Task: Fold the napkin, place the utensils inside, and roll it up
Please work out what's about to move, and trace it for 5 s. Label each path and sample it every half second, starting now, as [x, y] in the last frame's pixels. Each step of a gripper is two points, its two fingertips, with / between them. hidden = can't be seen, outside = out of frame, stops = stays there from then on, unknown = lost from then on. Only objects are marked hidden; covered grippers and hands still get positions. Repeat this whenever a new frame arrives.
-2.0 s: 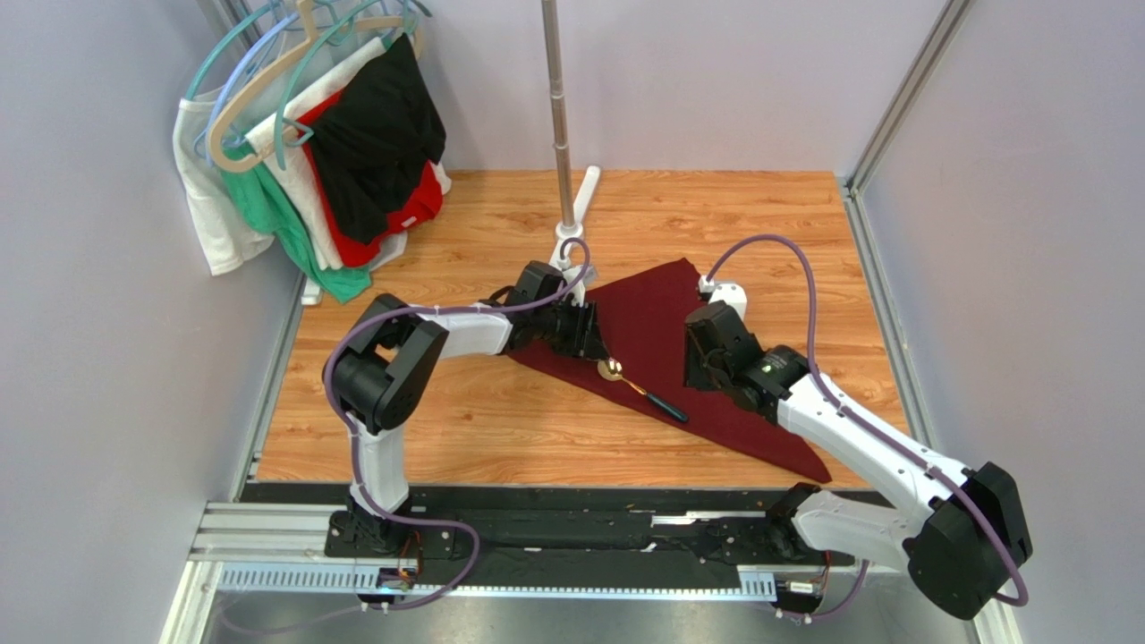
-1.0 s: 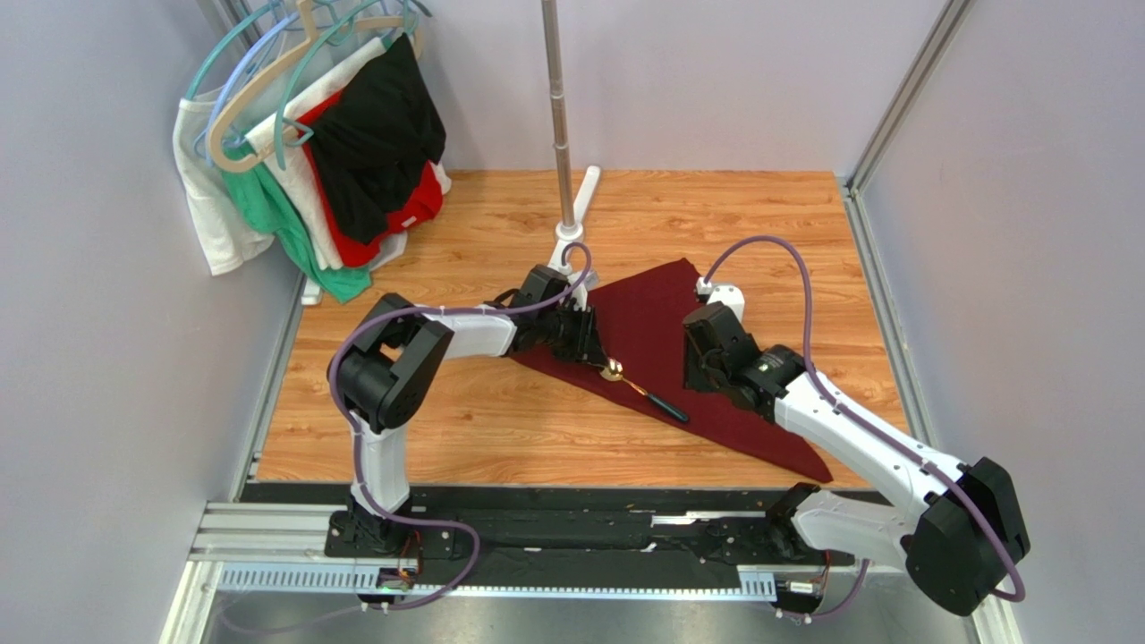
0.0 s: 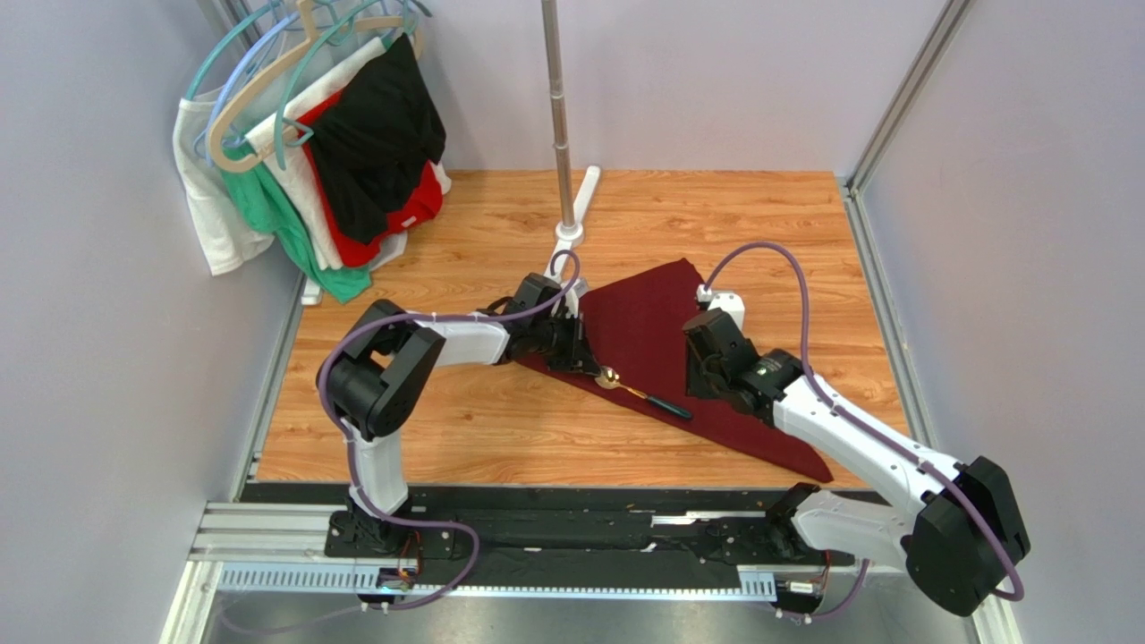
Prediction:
robot's left gripper: [600, 372]/[600, 372] [599, 372]/[599, 372] [591, 374]/[600, 374] [542, 323]/[573, 322] [456, 352]/[484, 337] [448, 341]/[464, 327] [450, 333]/[463, 322] [453, 328]/[465, 316] [451, 332]/[462, 321] stops

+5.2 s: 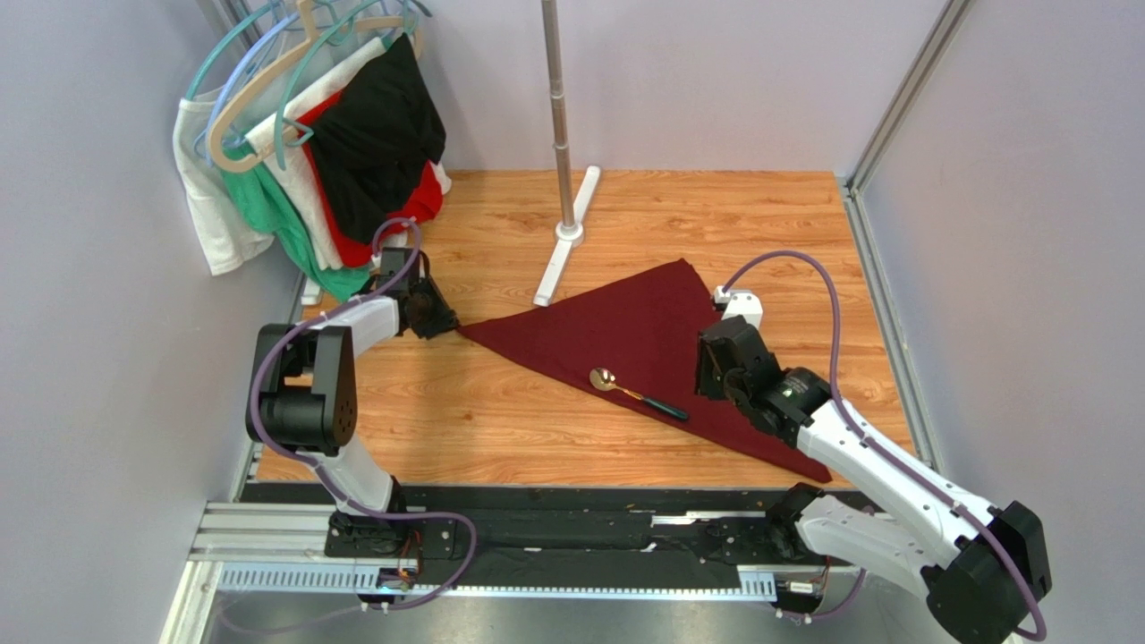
dark red cloth napkin: [655, 360] [655, 360] [654, 360] [655, 360] [660, 360] [668, 361] [675, 363] [686, 365] stops
robot's left gripper: [452, 326]/[458, 322] [454, 328]/[454, 328] [453, 322]/[453, 322] [455, 306]/[455, 306] [495, 292]/[495, 292] [562, 300]/[562, 300] [624, 329]/[624, 329] [678, 353]/[678, 353] [701, 367]/[701, 367] [705, 389]/[705, 389] [699, 398]/[699, 398]
robot's right gripper: [699, 373]/[714, 372] [701, 372]/[716, 371] [681, 381]/[693, 379] [651, 394]/[661, 393] [657, 390]/[666, 389] [693, 368]/[705, 369] [714, 351]/[727, 353] [723, 343]/[737, 345] stops

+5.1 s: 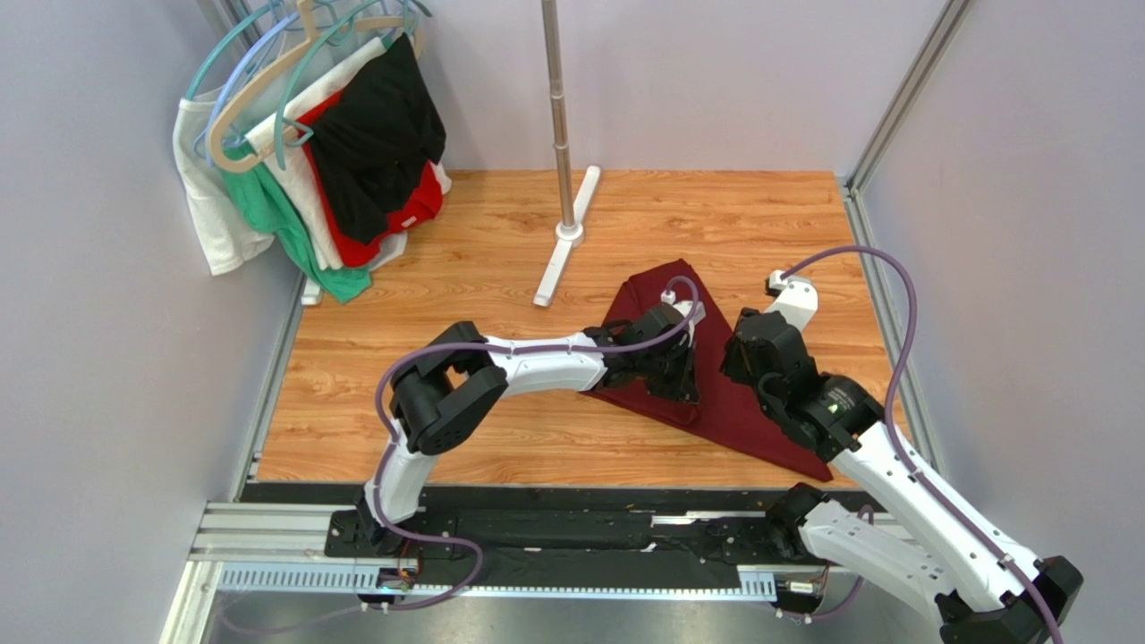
dark red cloth napkin: [691, 367] [691, 367] [691, 367] [691, 367] [691, 367] [684, 365] [656, 361] [627, 356] stops
robot's left gripper: [699, 399]/[699, 399] [686, 380]/[719, 389] [579, 341]/[611, 341] [581, 358]/[600, 357] [592, 360]/[596, 360] [591, 359]/[591, 359] [539, 347]/[539, 347] [525, 348]/[535, 348] [504, 298]/[547, 298] [501, 280]/[544, 287] [501, 287]/[544, 295]
robot's right gripper: [730, 345]/[744, 348] [731, 352]/[746, 355] [717, 376]/[731, 379] [706, 387]/[719, 390] [705, 386]/[718, 389] [704, 386]/[718, 388] [689, 384]/[702, 386] [701, 395]/[715, 398] [718, 427]/[735, 442] [745, 441]/[754, 459] [752, 446]/[760, 465]

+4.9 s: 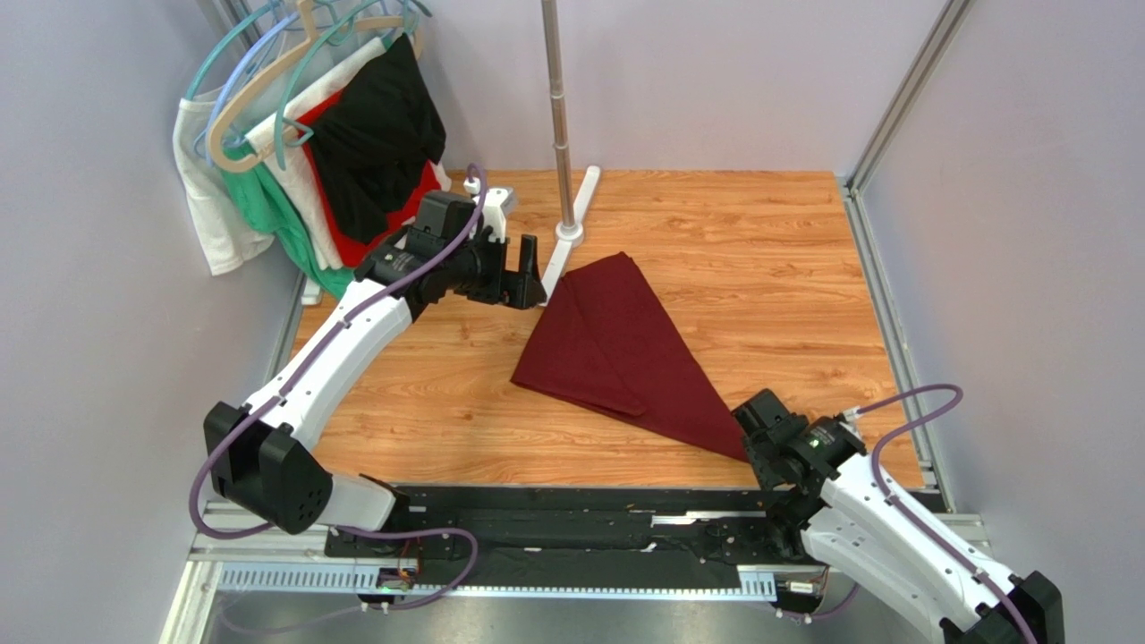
robot's left gripper: [501, 288]/[544, 296] [503, 288]/[545, 296] [504, 288]/[546, 296] [505, 288]/[546, 297] [506, 289]/[547, 297] [507, 291]/[548, 300] [507, 292]/[548, 300] [505, 291]/[546, 299] [501, 290]/[543, 298] [489, 293]/[532, 301] [454, 324]/[497, 320]
robot's right gripper: [752, 448]/[759, 466] [744, 441]/[752, 465] [737, 445]/[742, 460] [746, 455]/[749, 467] [751, 460]/[752, 463] [763, 441]/[763, 441] [792, 412]/[792, 412] [721, 366]/[721, 366] [647, 338]/[647, 338] [612, 338]/[612, 338] [561, 352]/[561, 352]

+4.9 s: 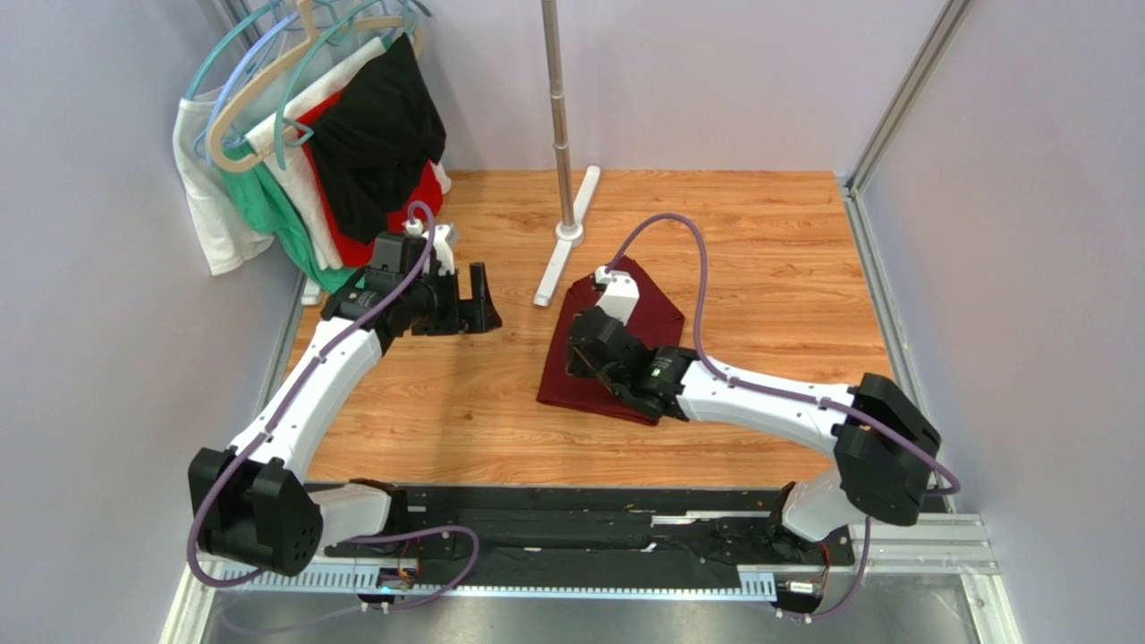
robot's left gripper: [456, 324]/[499, 321] [454, 330]/[496, 324] [458, 344]/[498, 335] [459, 350]/[499, 340] [459, 350]/[499, 340] [459, 349]/[499, 339] [492, 368]/[528, 360] [506, 376]/[537, 368] stops
robot's right gripper: [569, 347]/[569, 347] [543, 373]/[543, 373] [537, 384]/[537, 384] [541, 380]/[541, 380] [543, 383]/[543, 383] [528, 384]/[555, 374] [624, 372]/[657, 377] [652, 404]/[682, 418] [635, 404]/[660, 421] [638, 409]/[653, 420] [643, 413]/[648, 417]

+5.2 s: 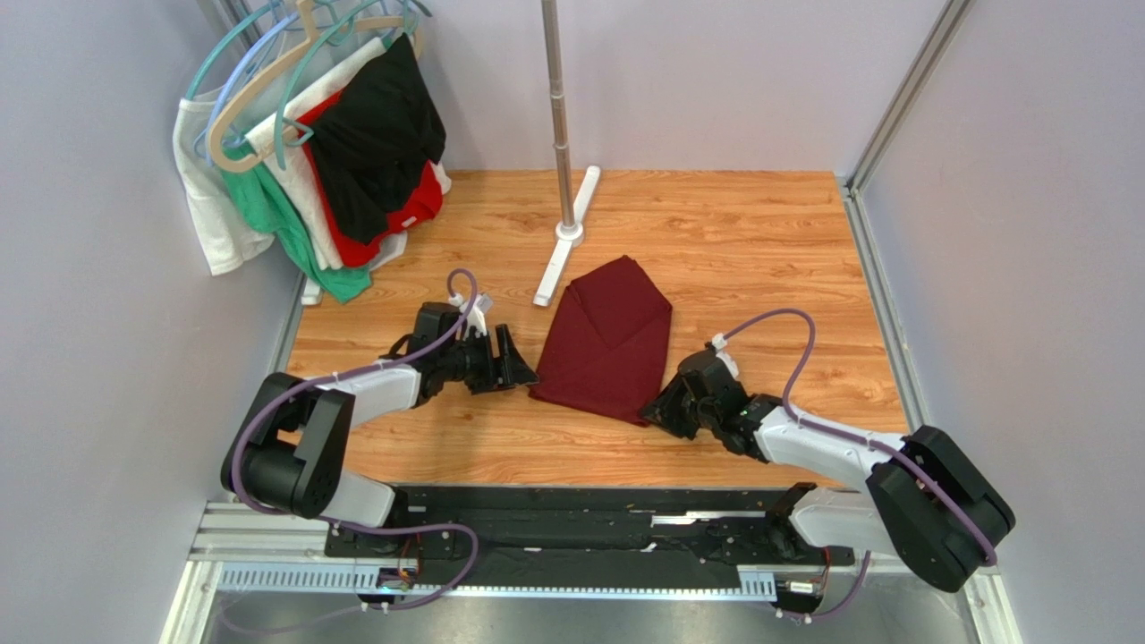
robot's left gripper: [514, 383]/[537, 377] [518, 379]/[540, 374] [526, 388]/[546, 384] [537, 386]/[549, 384] [544, 385]/[545, 385] [540, 381]/[541, 381] [539, 382]/[541, 382] [539, 382]/[540, 382] [539, 381]/[541, 381] [525, 378]/[549, 373] [495, 381]/[522, 375]
robot's right gripper: [642, 412]/[647, 416] [642, 412]/[647, 416] [642, 412]/[647, 416] [643, 412]/[647, 415] [647, 401]/[674, 412] [603, 389]/[628, 371] [578, 419]/[592, 393] [578, 420]/[590, 393] [580, 407]/[590, 389] [581, 400]/[584, 396] [573, 411]/[575, 409]

